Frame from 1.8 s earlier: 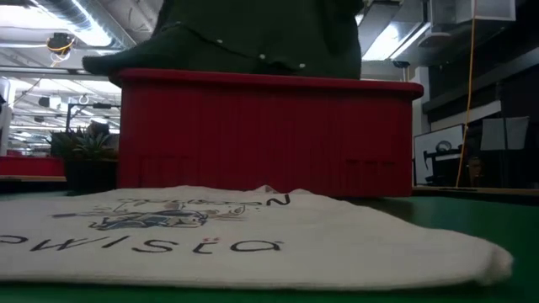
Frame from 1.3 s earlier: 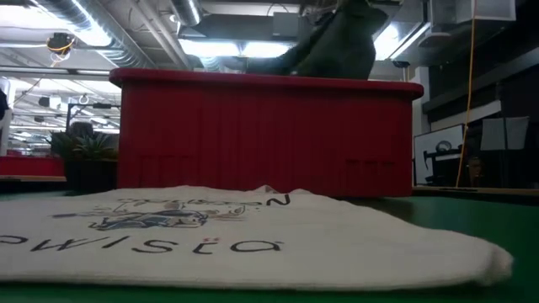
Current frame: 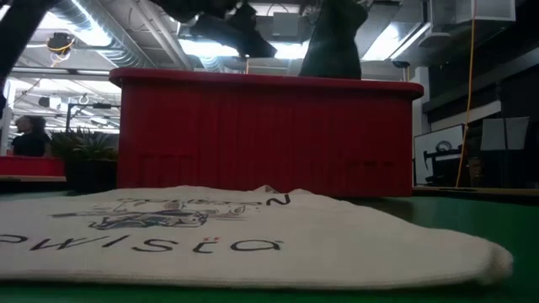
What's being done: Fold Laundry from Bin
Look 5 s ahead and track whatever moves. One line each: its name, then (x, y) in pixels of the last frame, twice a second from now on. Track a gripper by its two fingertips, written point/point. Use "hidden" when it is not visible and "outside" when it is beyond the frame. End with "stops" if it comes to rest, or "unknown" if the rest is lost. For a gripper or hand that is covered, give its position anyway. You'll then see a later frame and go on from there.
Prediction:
dark green shirt: (334, 44) (329, 45) (325, 45) (325, 45) (325, 45) (326, 45) (327, 45) (316, 41) (305, 39) (298, 38) (316, 51)
robot's left gripper: (280, 55)/(281, 53) (295, 58)/(295, 59) (288, 67)/(288, 67) (286, 72)/(287, 74) (286, 74)/(288, 75) (294, 85)/(295, 88) (292, 77)/(292, 77) (263, 29)/(263, 29) outside outside outside

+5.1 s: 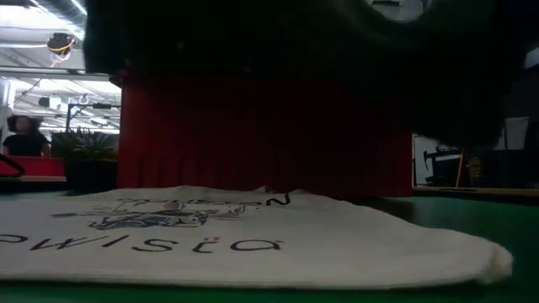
dark green shirt: (320, 55) (307, 88) (313, 121) (319, 153) (310, 164) (298, 170) (286, 175) (286, 175) (286, 175) (284, 174) (274, 169)
robot's left gripper: outside outside outside outside outside outside (102, 88)/(96, 84) (143, 85)/(140, 73) (167, 107)/(167, 90) (176, 123)/(173, 100) (111, 59)/(111, 59)
robot's right gripper: outside outside outside outside outside outside outside outside/(532, 94) (466, 145)/(438, 143) (454, 152)/(430, 148) (493, 214)/(471, 207)

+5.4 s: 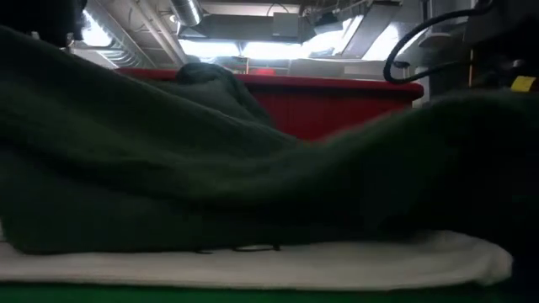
dark green shirt: (265, 164) (227, 139) (241, 177) (244, 185) (244, 189) (244, 192) (251, 200) (258, 206) (263, 204) stops
robot's left gripper: outside outside outside outside outside outside outside outside outside outside (153, 119)/(152, 100)
robot's right gripper: outside/(530, 227) outside outside outside outside/(530, 132) (505, 60)/(474, 71) outside outside outside outside (433, 117)/(416, 112)

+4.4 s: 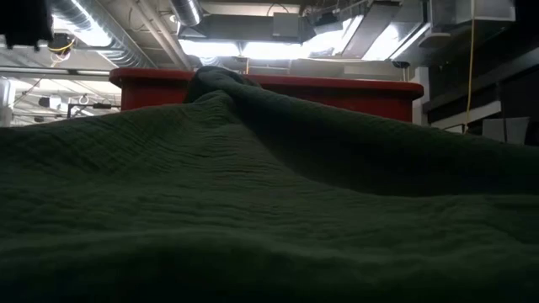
dark green shirt: (263, 204) (264, 205) (265, 206) (265, 208) (265, 219) (263, 226) stops
robot's left gripper: outside (143, 112)/(141, 92) (142, 149)/(142, 137) (128, 166)/(127, 157) (113, 177)/(111, 170) (106, 176)/(104, 167) (106, 111)/(102, 94) (58, 4)/outside (67, 36)/outside (67, 38)/outside (67, 43)/outside
robot's right gripper: outside (452, 112)/(432, 107) (409, 160)/(396, 152) (423, 199)/(408, 189) (491, 207)/(472, 198) (475, 180)/(458, 172) (481, 150)/(463, 145) outside/(514, 135) outside outside outside

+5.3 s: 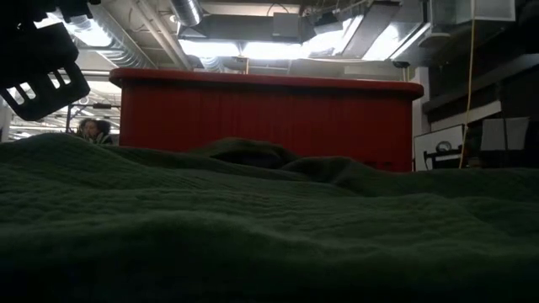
dark green shirt: (263, 227) (263, 227) (263, 227) (263, 227) (263, 227) (263, 227) (263, 227) (263, 227) (263, 227) (261, 226) (243, 209)
robot's left gripper: (67, 52)/outside (68, 52)/outside (68, 53)/outside (68, 52)/outside outside outside outside outside outside outside outside

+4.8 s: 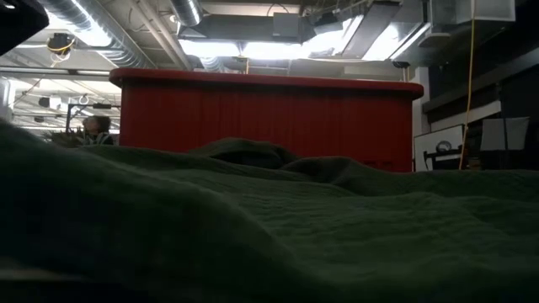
dark green shirt: (259, 224) (219, 187) (244, 143) (227, 160) (244, 164) (265, 175) (260, 179) stops
robot's left gripper: outside outside (19, 9)/(19, 9) (100, 80)/(100, 80) (134, 100)/(134, 100) (119, 138)/(119, 138) (121, 139)/(121, 141) (112, 124)/(110, 122) (71, 123)/(70, 112) (64, 170)/(69, 159) (74, 176)/(81, 164)

